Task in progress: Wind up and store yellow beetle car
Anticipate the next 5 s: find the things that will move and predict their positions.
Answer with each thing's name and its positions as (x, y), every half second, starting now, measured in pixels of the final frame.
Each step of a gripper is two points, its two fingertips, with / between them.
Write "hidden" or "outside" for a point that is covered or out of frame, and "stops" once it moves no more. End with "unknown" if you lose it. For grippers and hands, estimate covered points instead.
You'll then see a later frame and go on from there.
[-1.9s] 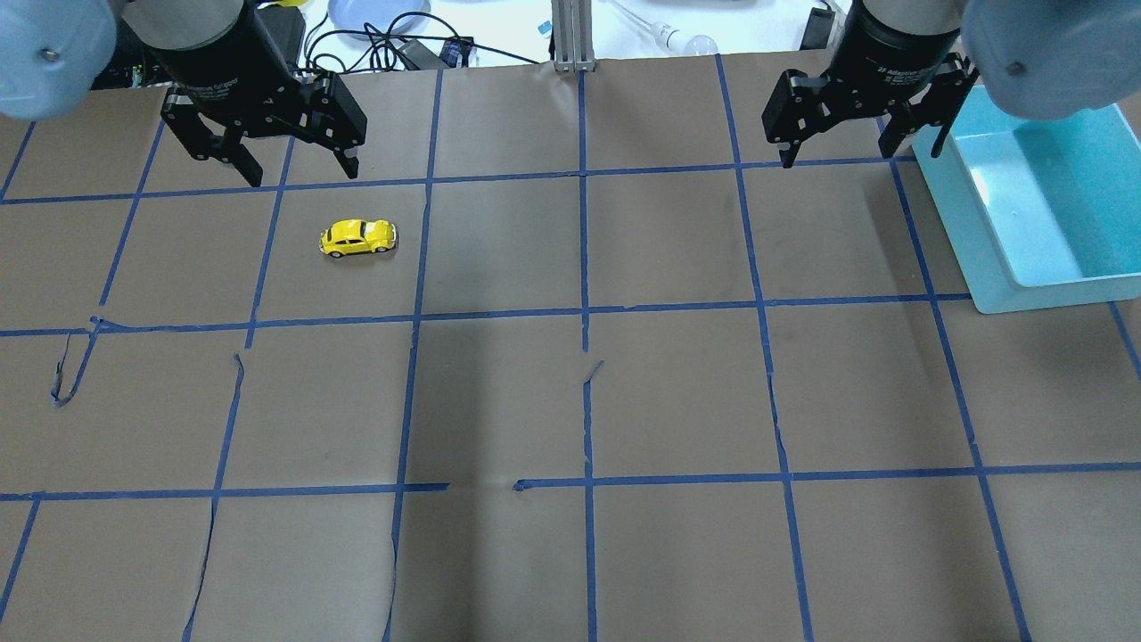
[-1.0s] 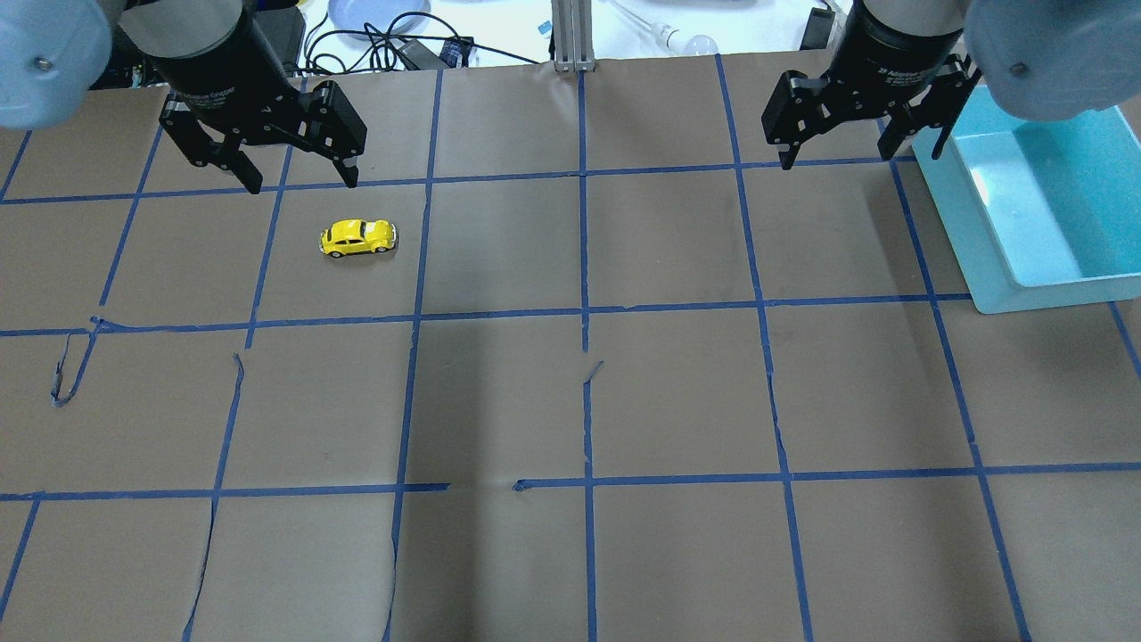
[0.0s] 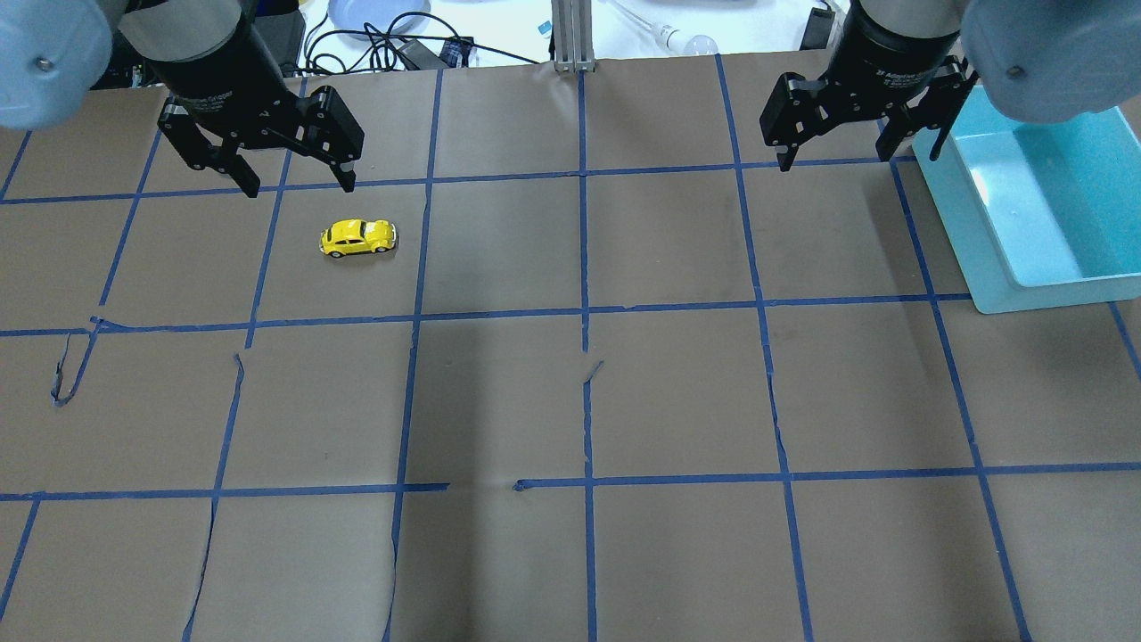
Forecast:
robot's left gripper: (260, 192)/(347, 185) (260, 200)/(346, 193) (268, 202)/(354, 195) (266, 201)/(353, 195) (266, 201)/(353, 194) (267, 202)/(353, 195) (267, 204)/(352, 198) (267, 199)/(351, 191) (265, 194)/(345, 176) (298, 231)/(358, 188) (319, 242)/(354, 191)

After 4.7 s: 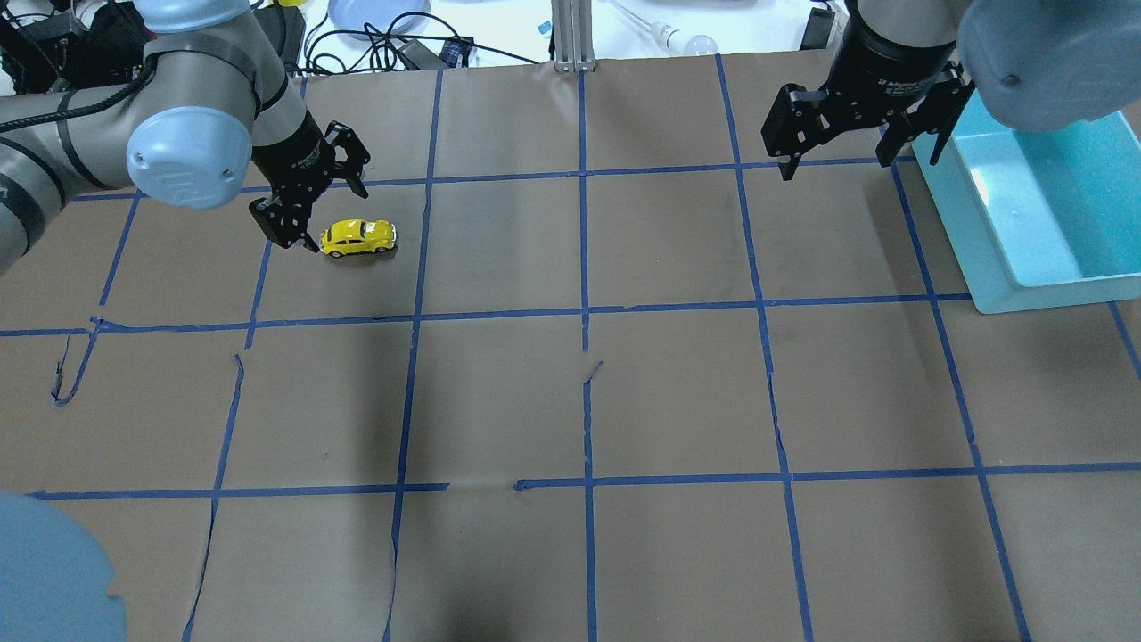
yellow beetle toy car: (358, 237) (358, 237) (358, 237) (359, 235) (361, 232) (368, 228) (414, 221) (455, 236) (442, 240) (423, 243) (394, 244)
robot's left gripper: (313, 246)/(360, 197) (323, 241)/(353, 190) (337, 244)/(359, 193) (345, 255)/(361, 206) (350, 255)/(360, 214) (355, 241)/(361, 217) (407, 231)/(411, 205) (449, 250)/(454, 225) (438, 257)/(443, 233) (412, 255)/(416, 232) (392, 258)/(398, 234)

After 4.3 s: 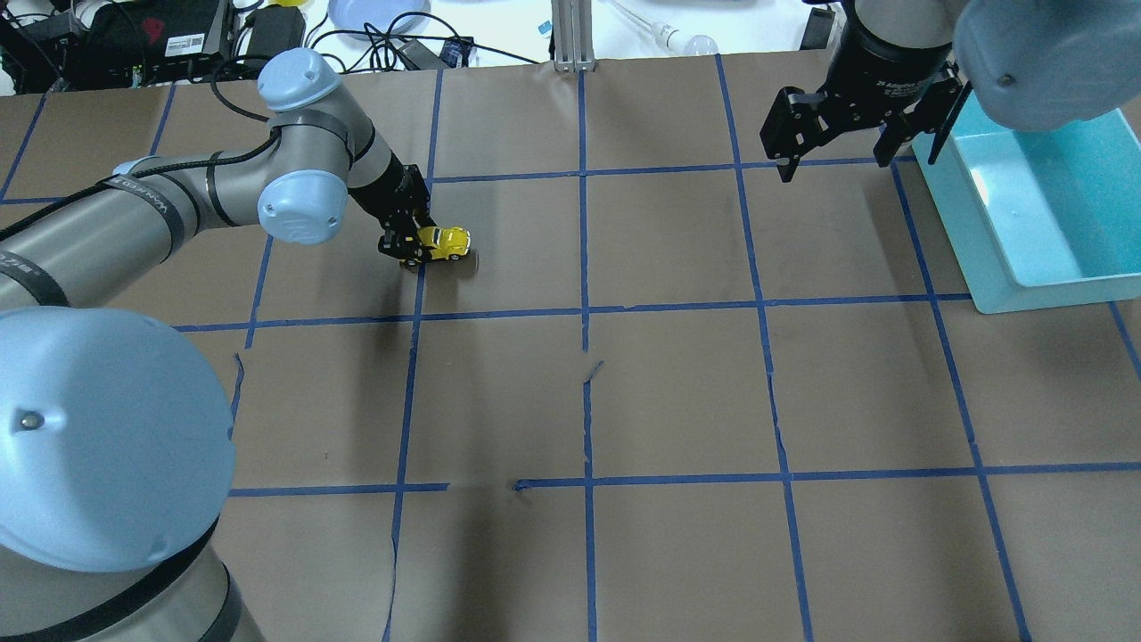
yellow beetle toy car: (435, 243) (406, 244) (378, 245) (350, 246) (327, 248) (306, 250) (288, 251) (264, 255) (241, 258) (251, 261) (306, 263)
robot's left gripper: (425, 256)/(430, 232) (400, 256)/(405, 233) (377, 257)/(384, 234) (342, 258)/(349, 235) (320, 261)/(327, 237) (295, 262)/(302, 239) (262, 265)/(271, 242) (240, 269)/(249, 246) (224, 274)/(233, 251) (209, 276)/(225, 234) (202, 265)/(220, 214)

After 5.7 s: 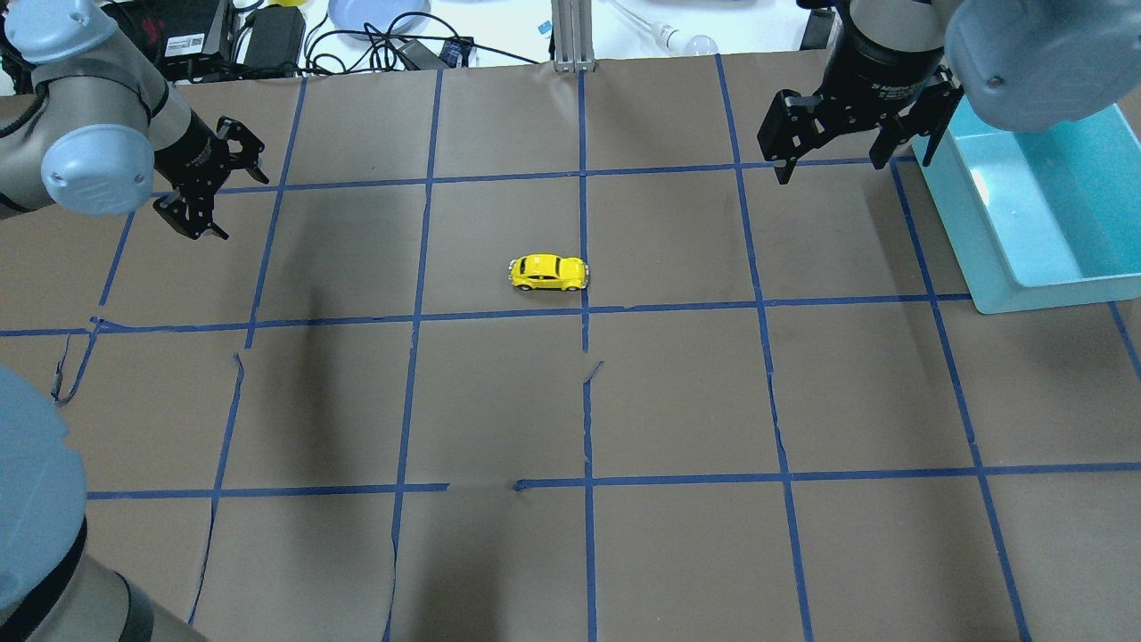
yellow beetle toy car: (547, 273) (612, 275) (656, 276) (656, 276) (656, 276) (656, 276) (656, 276) (656, 277) (656, 277) (665, 272) (729, 231)
robot's left gripper: (227, 235)/(262, 184) (175, 167)/(245, 133) (152, 145)/(243, 135) (153, 169)/(246, 167) (191, 190)/(278, 190) (215, 202)/(298, 203) stops
robot's right gripper: (785, 176)/(872, 162) (789, 173)/(877, 160) (797, 173)/(883, 159) (792, 185)/(859, 149) (761, 213)/(798, 165) (693, 247)/(707, 195) (657, 289)/(661, 238) (654, 301)/(654, 249) (652, 300)/(651, 249) (651, 294)/(651, 260) (688, 254)/(690, 227)

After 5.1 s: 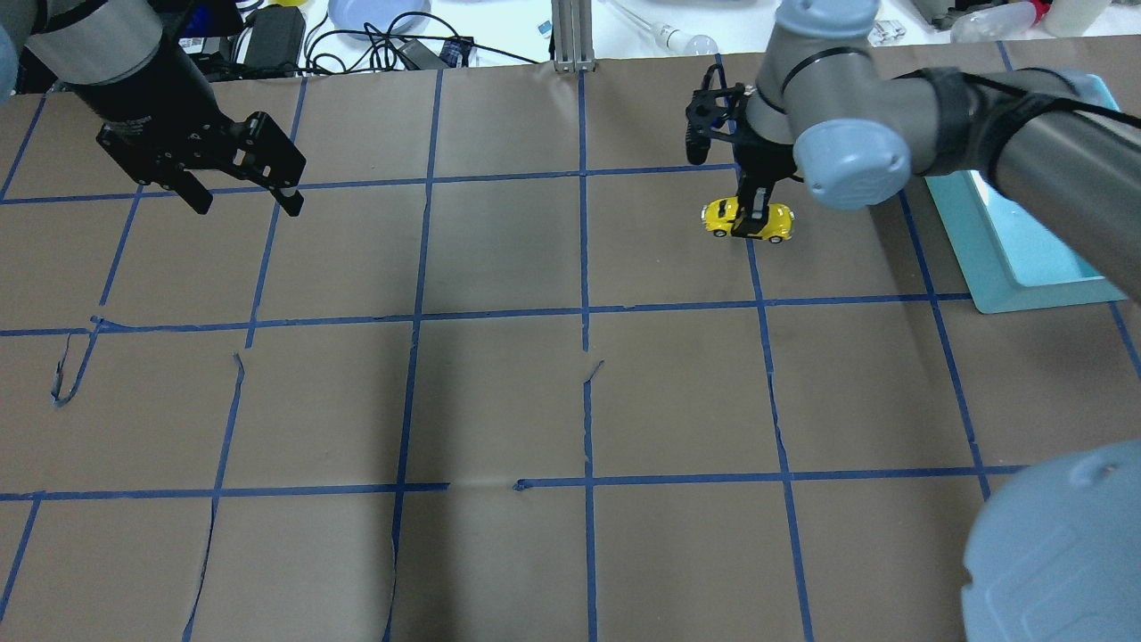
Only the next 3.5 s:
yellow beetle toy car: (747, 219) (908, 163) (1034, 169) (1030, 187) (1025, 204) (1022, 219) stops
robot's left gripper: (213, 209)/(296, 208) (215, 214)/(299, 212) (216, 224)/(305, 230) (255, 224)/(340, 226) (256, 227)/(340, 228) (254, 228)/(339, 230) (245, 222)/(331, 224) (243, 221)/(329, 223)
robot's right gripper: (730, 235)/(733, 208) (909, 169)/(910, 142) (1030, 178)/(1025, 151) (1037, 206)/(1027, 181) (1020, 221)/(1008, 197) (1043, 211)/(1024, 165) (1006, 158)/(1011, 98) (860, 127)/(904, 71)

